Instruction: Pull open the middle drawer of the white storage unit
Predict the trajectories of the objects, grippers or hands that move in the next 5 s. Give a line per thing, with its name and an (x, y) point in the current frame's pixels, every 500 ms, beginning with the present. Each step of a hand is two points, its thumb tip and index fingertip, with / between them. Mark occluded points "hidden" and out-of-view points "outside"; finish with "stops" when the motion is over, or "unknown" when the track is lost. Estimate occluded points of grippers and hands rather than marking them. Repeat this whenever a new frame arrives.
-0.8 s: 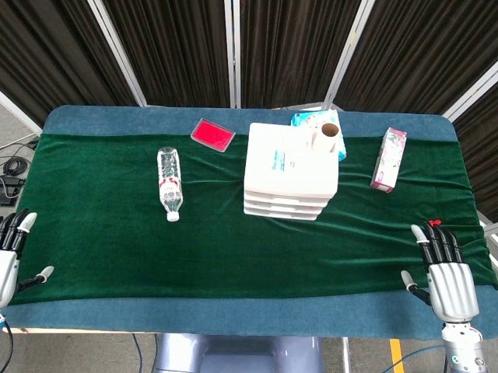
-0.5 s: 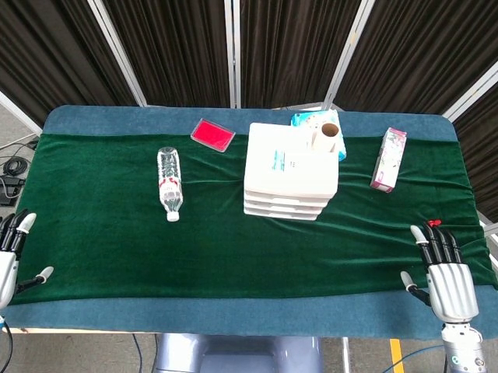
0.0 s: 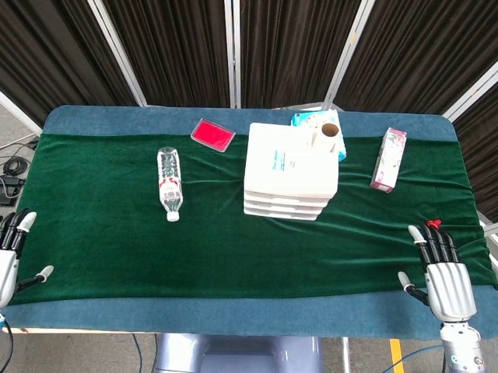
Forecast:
translucent middle drawer: (286, 176) (286, 176) (286, 176) (286, 176) (286, 176) (286, 176) (286, 176) (285, 177) (285, 180) (285, 185) (288, 188)
left robot hand: (51, 267)/(34, 214) (50, 267)/(31, 213) (48, 266)/(28, 212) (46, 265)/(22, 211) (42, 264)/(17, 209) stops
right robot hand: (401, 274)/(410, 227) (372, 280)/(381, 231) (328, 266)/(330, 225) (296, 251)/(299, 216) (280, 243)/(283, 210) (274, 236)/(278, 203) (273, 230)/(277, 200) (271, 228)/(275, 202) (271, 233)/(275, 208) (273, 239)/(275, 215) (277, 246)/(277, 218)

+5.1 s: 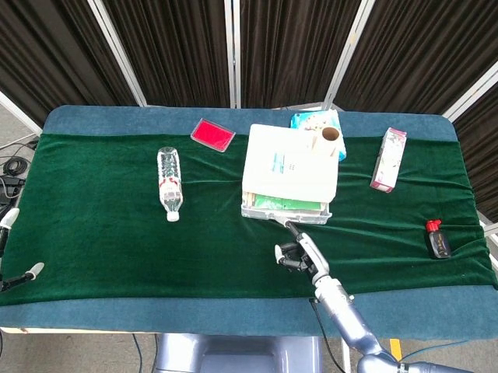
translucent middle drawer: (288, 188) (288, 188) (288, 188) (288, 188) (288, 188) (288, 189) (287, 196) (286, 204) (287, 210) stops
left robot hand: (42, 264)/(18, 209) (43, 265)/(19, 210) (44, 265)/(20, 210) (44, 265)/(20, 211) (44, 265)/(20, 211) (44, 265)/(21, 211) (45, 265)/(21, 211) (45, 265)/(21, 211) (46, 266)/(23, 211) (47, 266)/(26, 212) (50, 267)/(30, 212)
right robot hand: (277, 246)/(277, 218) (284, 259)/(288, 222) (295, 252)/(295, 219) (305, 242)/(301, 211) (307, 238)/(303, 205) (303, 237)/(299, 208) (301, 238)/(297, 217) (302, 242)/(296, 227) (303, 248)/(298, 233) (321, 255)/(319, 233) (351, 264)/(353, 231)

